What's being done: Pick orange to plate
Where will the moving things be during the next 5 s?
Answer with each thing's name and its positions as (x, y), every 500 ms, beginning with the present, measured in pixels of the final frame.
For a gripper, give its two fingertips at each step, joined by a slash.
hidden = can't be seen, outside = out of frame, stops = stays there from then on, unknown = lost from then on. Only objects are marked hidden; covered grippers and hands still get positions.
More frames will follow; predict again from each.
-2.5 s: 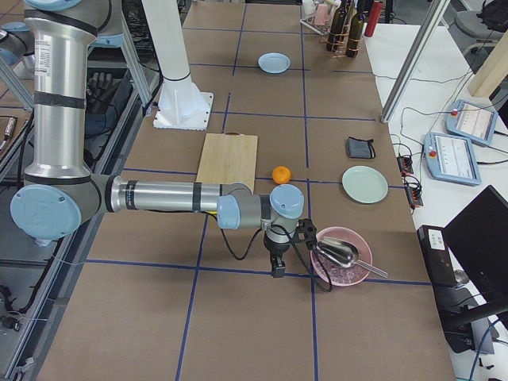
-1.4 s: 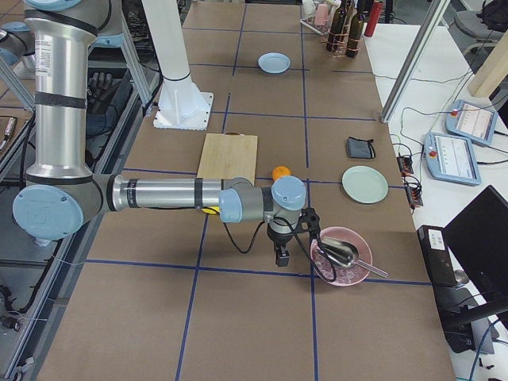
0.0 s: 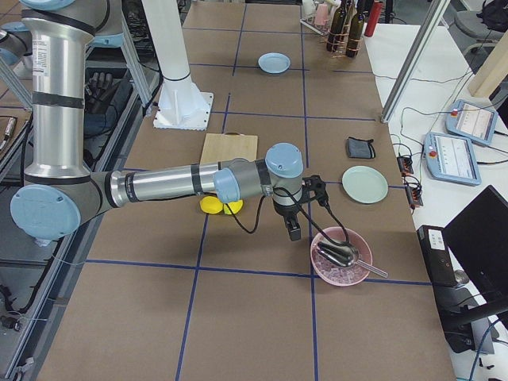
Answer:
light blue plate: (274, 63) (274, 63) (274, 63) (274, 63) (274, 63) (274, 63) (276, 66) (284, 77) (290, 89) (290, 103) (290, 114)
robot's left gripper: outside (281, 15)/(277, 20) (277, 37)/(276, 40) (276, 51)/(276, 54) (275, 53)/(275, 56) (274, 55)/(274, 58) (274, 57)/(274, 57) (278, 57)/(278, 57) (289, 76)/(289, 76) (290, 98)/(290, 98) (288, 102)/(288, 103)
robot's right gripper: (285, 211)/(293, 236) (282, 213)/(290, 238) (278, 217)/(286, 242) stops

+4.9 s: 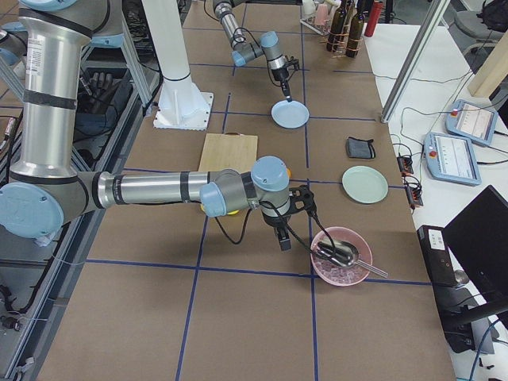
robot's left gripper: (289, 102)/(289, 102) (287, 97)/(286, 102) (291, 63)/(287, 70) (298, 17)/(294, 23) outside/(286, 1) outside stops
robot's right gripper: (276, 221)/(284, 245) (277, 219)/(285, 244) (282, 206)/(291, 230) (286, 195)/(295, 217) (294, 173)/(302, 194) (295, 161)/(302, 181) (288, 160)/(293, 178) (282, 159)/(285, 174) (277, 164)/(281, 179) stops

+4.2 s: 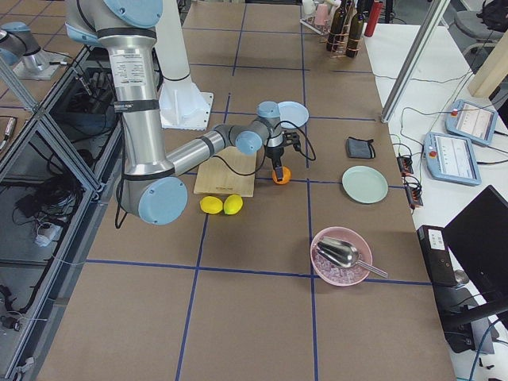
orange: (281, 175) (281, 174) (281, 174) (284, 162) (290, 140) (296, 118) (295, 112) (293, 111) stops
robot's right gripper: (276, 166)/(280, 180) (276, 167)/(280, 181) (280, 167)/(284, 181) (282, 169)/(285, 181) (290, 149)/(293, 161) (298, 116)/(299, 126) (296, 105)/(295, 113) (295, 109)/(294, 116) (293, 111)/(291, 118) (294, 105)/(293, 113) (306, 107)/(308, 118)

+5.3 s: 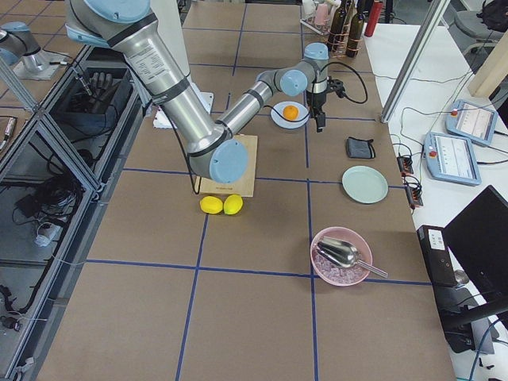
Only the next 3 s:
robot's right gripper: (314, 123)/(321, 136) (317, 170)/(331, 188) (284, 236)/(292, 261) (266, 254)/(271, 281) stops

